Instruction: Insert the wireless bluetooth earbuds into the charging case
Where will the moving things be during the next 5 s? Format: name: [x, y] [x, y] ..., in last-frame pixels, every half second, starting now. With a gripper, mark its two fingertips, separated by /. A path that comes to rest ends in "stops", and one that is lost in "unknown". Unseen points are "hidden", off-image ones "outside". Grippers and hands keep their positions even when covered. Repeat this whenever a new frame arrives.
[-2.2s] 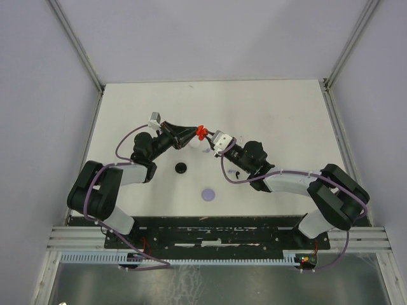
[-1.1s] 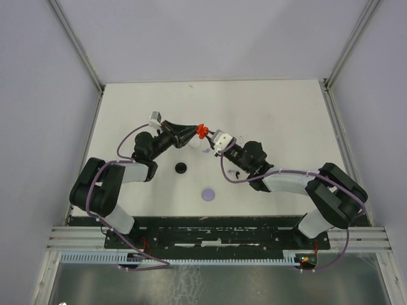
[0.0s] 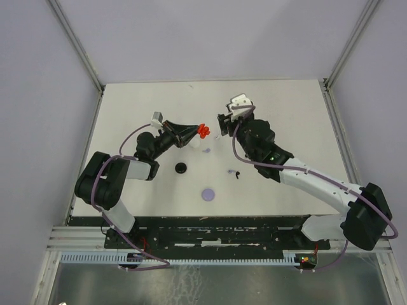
robot's right gripper: [219, 114]/[235, 106] [221, 130]/[240, 121] [212, 136]/[230, 125] [211, 138]/[228, 127] [208, 140]/[224, 129] [207, 151]/[225, 140] [203, 141]/[222, 132] [199, 137]/[218, 128] [196, 138]/[215, 128] [198, 134]/[217, 124] [200, 133]/[220, 123]

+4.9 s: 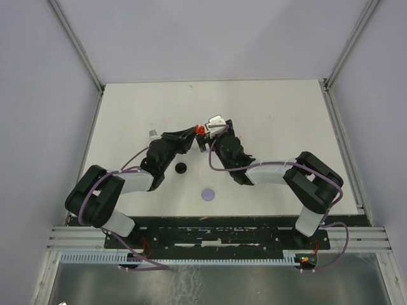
orange charging case: [200, 130] [201, 129] [193, 121] [195, 122] [195, 125] [193, 129] [193, 129] hidden hidden hidden hidden
robot's left gripper: [195, 130]/[195, 128] [196, 131]/[195, 130] [189, 127]/[188, 125] [191, 122]/[192, 120] [189, 123]/[190, 122] [185, 130]/[190, 123] [168, 132]/[172, 124] [158, 134]/[163, 125] [158, 138]/[163, 130] stops
robot's right gripper: [200, 133]/[220, 123] [205, 132]/[225, 122] [216, 129]/[238, 122] [231, 139]/[252, 133] [221, 148]/[240, 140] [205, 156]/[222, 146] [192, 149]/[208, 139] [188, 147]/[204, 139] [187, 149]/[203, 142] [183, 149]/[199, 141] [179, 146]/[194, 139]

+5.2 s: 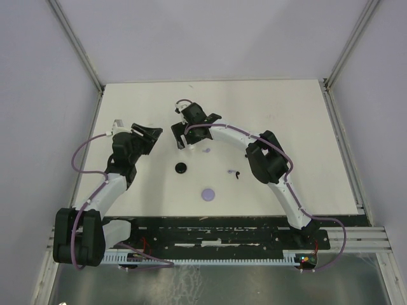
robot's left gripper: [155, 138]/[160, 129] [155, 139]/[160, 131] [155, 139]/[160, 131] [155, 141]/[160, 132] [155, 141]/[159, 132] [160, 140]/[165, 132] [174, 144]/[178, 137] [187, 143]/[190, 138] [194, 144]/[197, 140] stops
robot's right gripper: [179, 146]/[195, 139] [184, 145]/[199, 138] [186, 148]/[198, 141] [188, 149]/[199, 142] [188, 147]/[197, 142] [196, 151]/[204, 145] [199, 141]/[206, 132] [198, 148]/[204, 139] stops

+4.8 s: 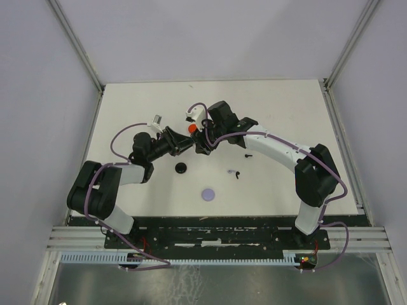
white charging case: [198, 143] [198, 143] [198, 144] [201, 145] [201, 144] [199, 141] [196, 136] [190, 132] [185, 132] stops
robot's left gripper: [195, 143]/[196, 140] [196, 143]/[197, 141] [196, 143]/[197, 141] [197, 142]/[198, 141] [196, 140]/[197, 139] [196, 139]/[196, 137] [195, 135]/[195, 134] [182, 126]/[182, 125] [180, 129]/[180, 128] stops
robot's right gripper: [197, 151]/[202, 142] [197, 151]/[203, 142] [197, 151]/[203, 142] [201, 142]/[213, 129] [206, 134]/[224, 124] [205, 143]/[222, 134] [204, 144]/[221, 135] [217, 141]/[235, 133] [234, 137]/[249, 132] [238, 136]/[246, 134] [237, 136]/[245, 135]

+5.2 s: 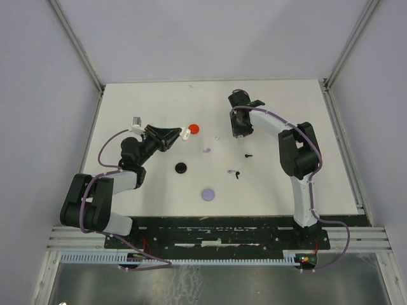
white charging case: [185, 133] [185, 133] [185, 133] [185, 133] [185, 133] [185, 133] [185, 133] [186, 133] [186, 133] [189, 133] [195, 129]
robot's left gripper: [180, 131]/[180, 129] [180, 131]/[180, 129] [180, 131]/[180, 129] [180, 131]/[180, 129] [180, 131]/[180, 129] [180, 131]/[180, 129] [180, 131]/[180, 129] [180, 131]/[180, 129] [179, 131]/[179, 129] [187, 131]/[187, 129] [196, 127]/[196, 125]
robot's right gripper: [237, 136]/[244, 135] [238, 138]/[245, 137] [239, 137]/[244, 137] [240, 137]/[244, 137] [241, 136]/[243, 136] [240, 129]/[242, 129] [243, 125]/[244, 125] [242, 121]/[244, 121] [239, 120]/[241, 120] [213, 117]/[215, 116] [201, 125]/[202, 124]

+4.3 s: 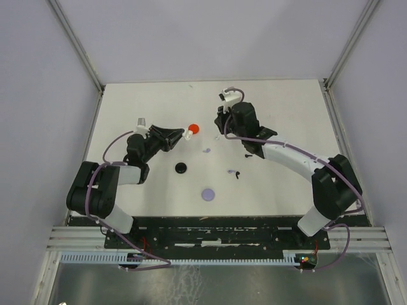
white charging case: [188, 134] [193, 131] [198, 127] [199, 127] [199, 127] [198, 128] [199, 128] stops
robot's left gripper: [183, 132]/[183, 130] [194, 127]/[194, 125] [197, 125]/[196, 123] stops
robot's right gripper: [218, 119]/[219, 119] [205, 125]/[206, 124] [199, 126]/[200, 124] [199, 127]/[201, 125] [200, 128]/[201, 126] [200, 129]/[201, 127] [199, 130]/[201, 128] [200, 129]/[202, 128] [199, 133]/[203, 126] [209, 113]/[221, 103] [218, 127]/[235, 119]

